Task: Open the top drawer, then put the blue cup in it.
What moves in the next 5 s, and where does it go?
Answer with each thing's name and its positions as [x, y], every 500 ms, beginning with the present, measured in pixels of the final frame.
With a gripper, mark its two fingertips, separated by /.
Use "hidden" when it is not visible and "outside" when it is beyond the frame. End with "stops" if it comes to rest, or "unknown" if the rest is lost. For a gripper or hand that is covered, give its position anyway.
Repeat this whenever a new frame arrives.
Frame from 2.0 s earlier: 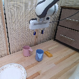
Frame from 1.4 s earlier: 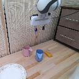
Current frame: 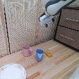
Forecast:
brown drawer with metal handle: [70, 19] [70, 19] [70, 19] [70, 19] [70, 19] [70, 19] [70, 19] [70, 19] [70, 20] [68, 21] [67, 22]
gripper: [53, 22]/[47, 26] [56, 21]/[51, 26] [59, 20]/[54, 26] [63, 18]/[58, 25] [69, 17]/[65, 24] [75, 16]/[71, 23] [77, 17]/[73, 24] [75, 19]/[72, 25] [74, 19]/[73, 21] [68, 22]/[68, 23] [64, 23]/[63, 24]

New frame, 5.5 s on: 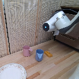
gripper: [62, 24]/[62, 25] [60, 20]/[58, 27] [58, 21]/[56, 29] [57, 26]/[55, 33] [59, 29]/[55, 36] [60, 31]/[54, 37] [59, 34]/[53, 39] [56, 37]/[49, 41] [51, 42]/[44, 44] [48, 48]/[41, 50] [47, 51]/[40, 52]

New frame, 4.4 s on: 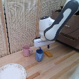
blue cup: [39, 55] [39, 55] [40, 55] [40, 55] [42, 49] [43, 41] [43, 31] [44, 21] [51, 14] [57, 6] [63, 1]
gripper: [48, 47]/[41, 49] [47, 50]/[40, 52] [47, 52]/[41, 54] [45, 53]/[43, 54] [46, 48]/[45, 48] [48, 40]/[47, 40] [47, 30]/[46, 30] [48, 20]/[48, 20] [55, 9]/[54, 9] outside outside

